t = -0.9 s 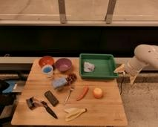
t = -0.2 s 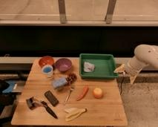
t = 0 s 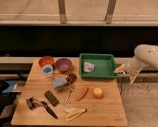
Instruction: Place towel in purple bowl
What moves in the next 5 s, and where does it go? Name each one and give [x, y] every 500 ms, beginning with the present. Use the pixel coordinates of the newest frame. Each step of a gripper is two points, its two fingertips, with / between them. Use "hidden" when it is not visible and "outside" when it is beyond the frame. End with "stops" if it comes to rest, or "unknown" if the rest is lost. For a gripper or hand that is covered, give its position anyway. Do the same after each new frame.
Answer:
robot's right gripper: [117, 72]/[133, 83] [117, 72]/[133, 83] [117, 72]/[133, 83] [116, 71]/[132, 81] [105, 64]/[121, 71] [97, 60]/[113, 67] [98, 60]/[113, 67] [92, 62]/[106, 67] [84, 63]/[98, 68] [85, 63]/[98, 68] [86, 63]/[99, 68]

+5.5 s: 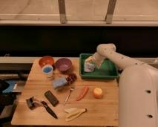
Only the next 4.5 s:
small pale lavender towel: [89, 67] [89, 67] [88, 67] [85, 65] [81, 59] [72, 57] [64, 59] [62, 62] stops
robot's right gripper: [87, 62]/[99, 67] [86, 65]/[97, 71] [89, 68]/[93, 70] [88, 66]/[88, 66] [85, 60]/[86, 60] [75, 58]/[76, 58] [68, 61]/[69, 61] [65, 62]/[67, 62] [62, 62]/[70, 62] [60, 61]/[73, 62]

